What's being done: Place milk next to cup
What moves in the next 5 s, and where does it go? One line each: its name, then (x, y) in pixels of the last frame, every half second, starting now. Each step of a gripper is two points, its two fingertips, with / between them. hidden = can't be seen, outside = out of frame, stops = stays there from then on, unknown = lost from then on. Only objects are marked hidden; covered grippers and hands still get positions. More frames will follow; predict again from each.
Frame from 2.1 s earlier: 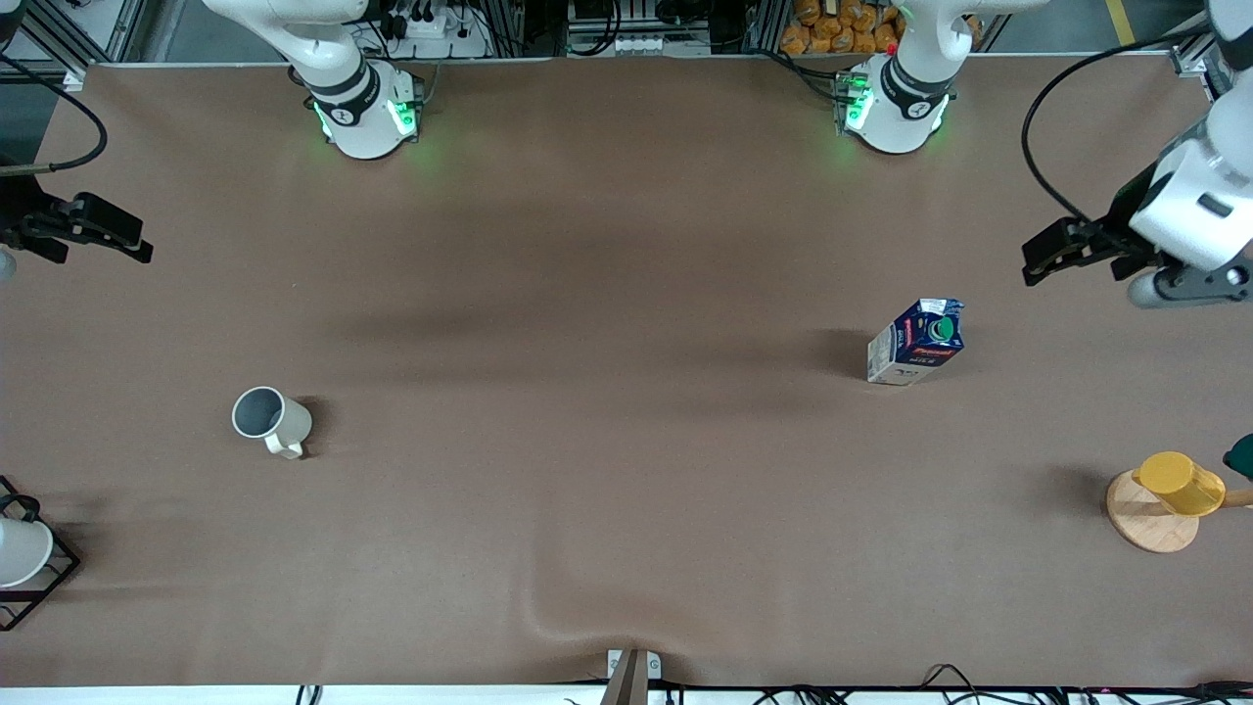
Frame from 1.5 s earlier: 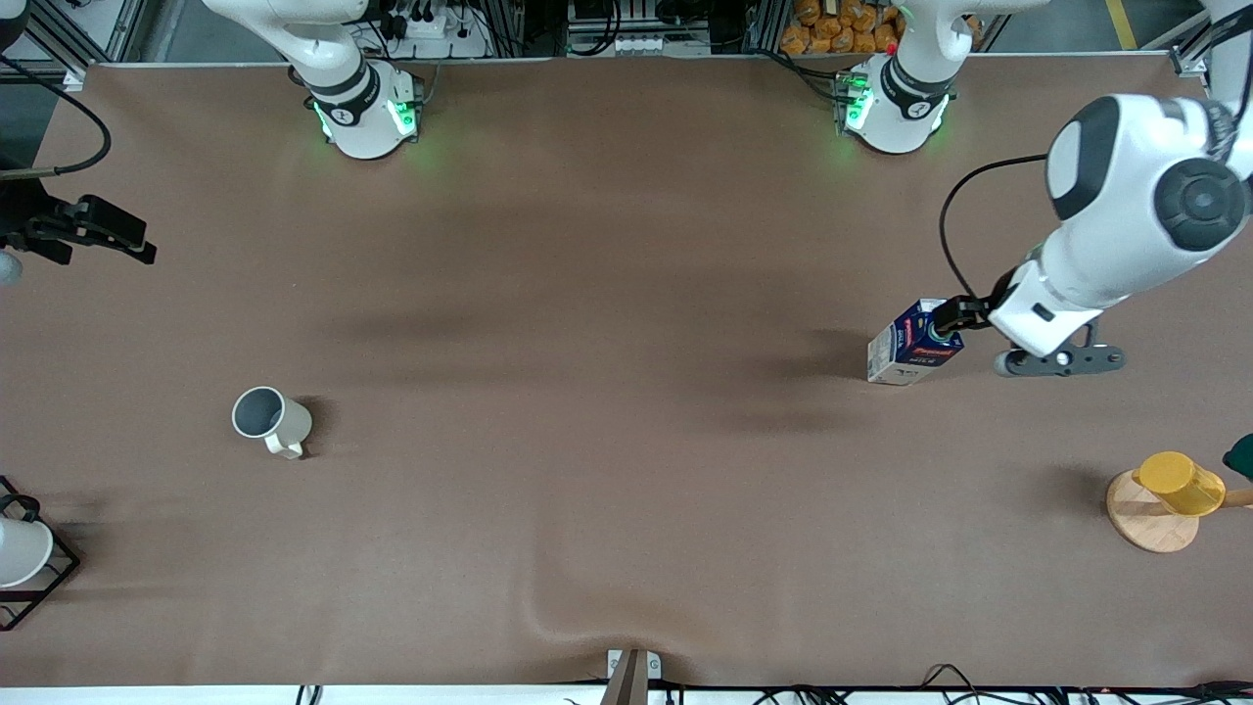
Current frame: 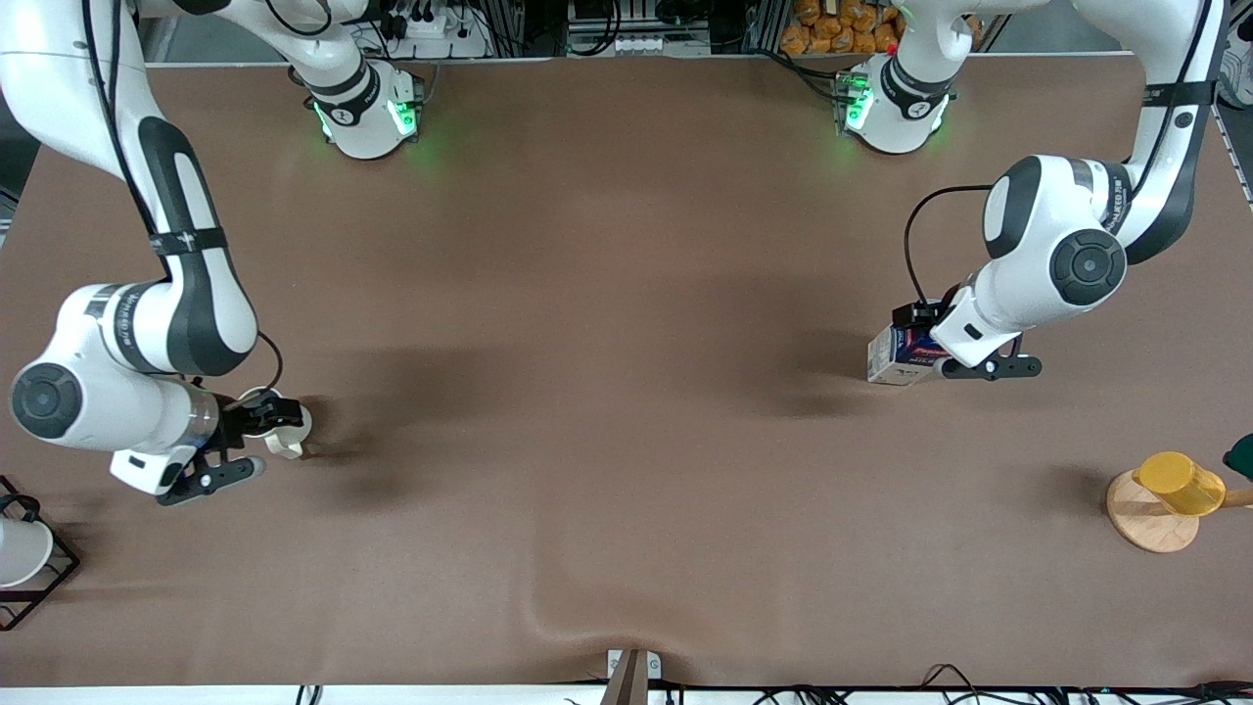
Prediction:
white mug: (272, 419) (272, 419) (272, 419) (298, 437) (349, 460) (500, 435) (564, 409) (563, 390) (570, 380) stops
blue and white milk carton: (914, 343) (914, 343) (914, 343) (931, 346) (955, 350) (963, 347) (958, 345) (945, 337) (928, 333) (903, 331) (880, 330)
robot's left gripper: (903, 326)/(960, 324) (911, 332)/(955, 331) (917, 332)/(947, 332) (936, 339)/(961, 338) (967, 334)/(996, 333) (975, 330)/(1005, 329) (968, 323)/(999, 323) (957, 317)/(987, 318) (941, 312)/(971, 313) (916, 305)/(947, 308) (899, 301)/(930, 304)
robot's right gripper: (239, 440)/(294, 420) (257, 416)/(307, 398) (267, 405)/(298, 393) (277, 411)/(280, 410) (343, 436)/(346, 434) (515, 403)/(517, 401) (570, 379)/(572, 377) (564, 366)/(566, 364) (578, 355)/(580, 353) (583, 361)/(597, 350) (481, 379)/(538, 350)

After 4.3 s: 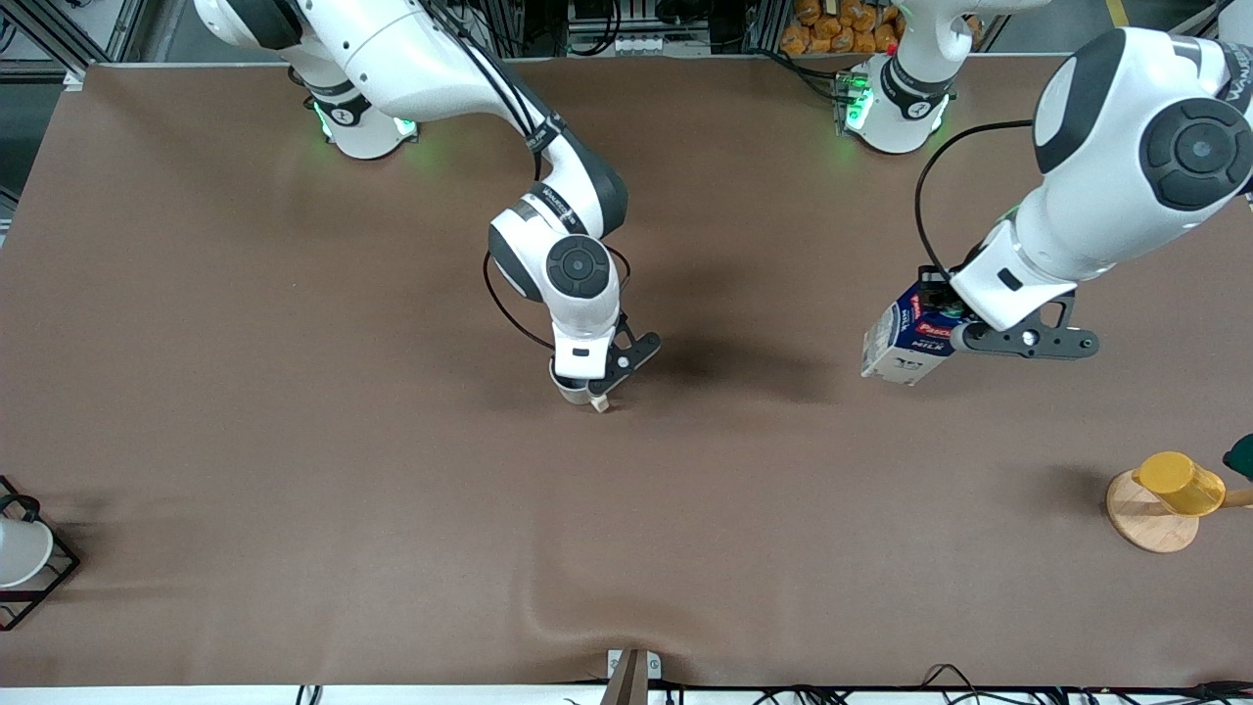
blue and white milk carton: (912, 331) (889, 330) (866, 329) (803, 307) (729, 278) (653, 278) (601, 286) (592, 295) (587, 300) stops
robot's left gripper: (929, 309)/(959, 311) (901, 301)/(931, 304) (880, 295)/(910, 299) (813, 273)/(842, 278) (723, 247)/(751, 248) (632, 255)/(658, 255) (582, 262)/(607, 262) (580, 274)/(604, 273) (574, 279)/(598, 277) (549, 282)/(607, 279) (679, 294)/(749, 275)
robot's right gripper: (587, 354)/(592, 351) (552, 374)/(590, 349) (357, 375)/(424, 353) (188, 320)/(263, 305) (127, 269)/(205, 262) (87, 256)/(165, 255) (72, 257)/(149, 258) stops

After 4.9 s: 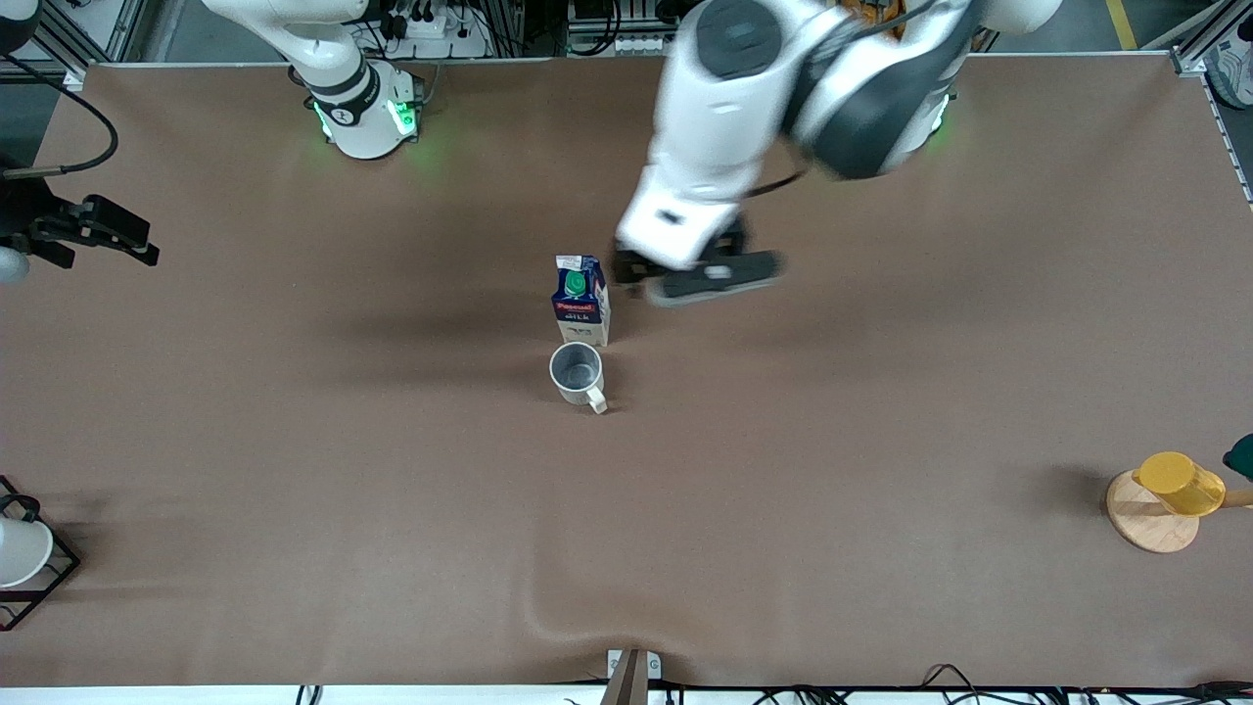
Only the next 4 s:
robot's left gripper: (635, 292)/(703, 278) (867, 320)/(941, 299) (931, 323)/(1012, 313) (948, 315)/(1031, 309) (977, 309)/(1062, 304) (1005, 303)/(1091, 298) (1005, 291)/(1093, 287) (1028, 285)/(1114, 278) (1024, 277)/(1108, 271)

